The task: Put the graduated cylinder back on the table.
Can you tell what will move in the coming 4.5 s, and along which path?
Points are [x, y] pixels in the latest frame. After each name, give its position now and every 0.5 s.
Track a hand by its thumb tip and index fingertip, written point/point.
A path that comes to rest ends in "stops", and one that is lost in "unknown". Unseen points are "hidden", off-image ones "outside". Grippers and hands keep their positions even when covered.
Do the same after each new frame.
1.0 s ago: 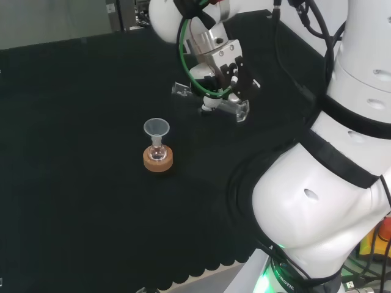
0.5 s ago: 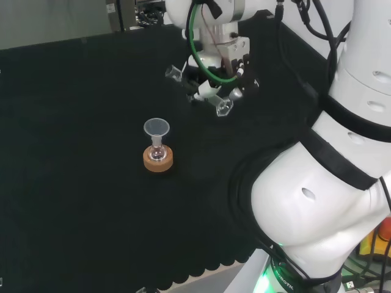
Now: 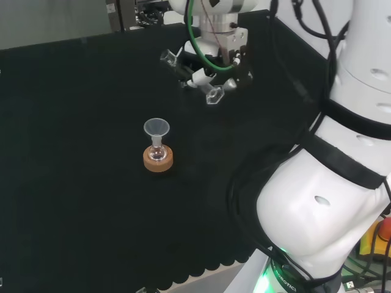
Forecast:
clear glass graduated cylinder: [191, 76] [174, 82] [165, 82] [156, 82] [153, 81] [154, 81] [157, 81] stops
five-fingered robot hand: [183, 84]/[178, 68] [166, 90]/[160, 74] [157, 89]/[153, 73] [148, 88]/[146, 73] [145, 86]/[144, 71] [146, 85]/[146, 71] [150, 86]/[147, 73] [154, 82]/[150, 67] [159, 75]/[154, 56] [164, 68]/[159, 44]

